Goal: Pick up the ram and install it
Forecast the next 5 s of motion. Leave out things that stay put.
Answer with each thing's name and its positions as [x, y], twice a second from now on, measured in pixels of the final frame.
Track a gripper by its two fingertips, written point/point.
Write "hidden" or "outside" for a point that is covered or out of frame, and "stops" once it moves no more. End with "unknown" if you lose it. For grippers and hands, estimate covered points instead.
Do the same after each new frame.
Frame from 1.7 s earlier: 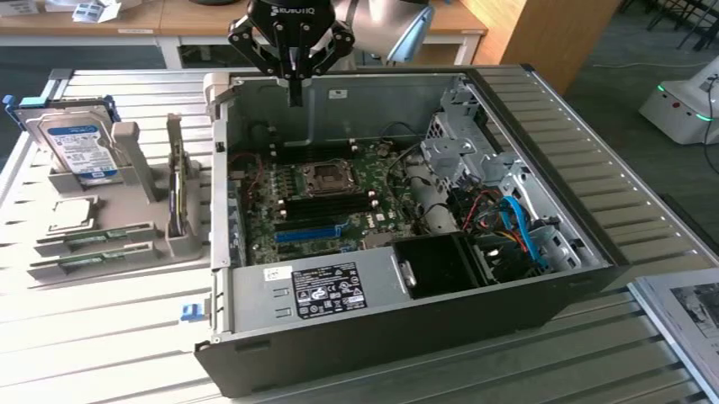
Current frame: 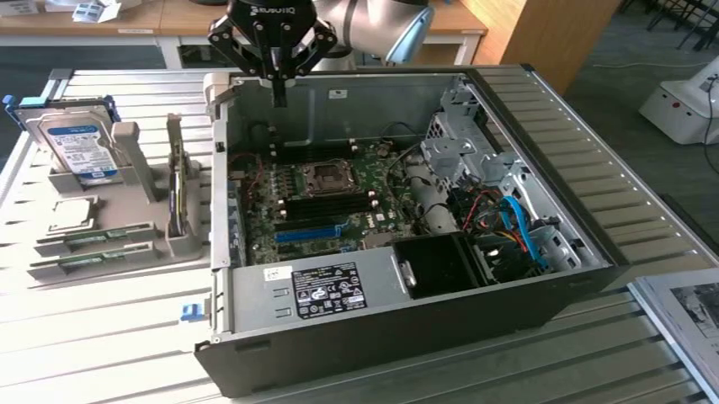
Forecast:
gripper: [277, 107]/[284, 107] [270, 107]/[276, 107] [262, 108]/[268, 108] [253, 108]/[260, 108] [245, 108]/[252, 108] [236, 108]/[243, 108] [228, 108]/[235, 108] [220, 108]/[227, 108] [212, 109]/[218, 109] [202, 109]/[209, 109] [192, 109]/[199, 109]

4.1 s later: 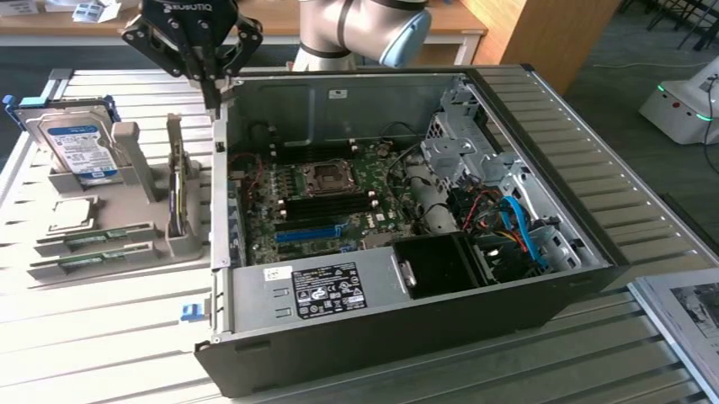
gripper: [210, 109]/[217, 109] [200, 109]/[207, 109] [190, 109]/[197, 109] [181, 109]/[187, 109] [170, 110]/[177, 110] [159, 110]/[166, 110] [148, 111]/[156, 111] [138, 111]/[146, 111] [129, 111]/[137, 111] [118, 112]/[126, 112] [110, 113]/[117, 112]

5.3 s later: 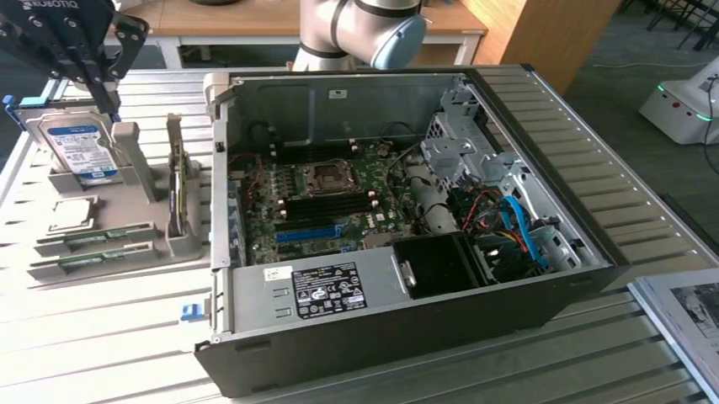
gripper: [104, 113]/[112, 112] [95, 113]/[103, 113] [86, 113]/[94, 113] [77, 114]/[85, 114] [68, 115]/[75, 115] [59, 115]/[67, 115] [50, 115]/[58, 115] [40, 116]/[48, 116] [35, 117]/[43, 117] stops

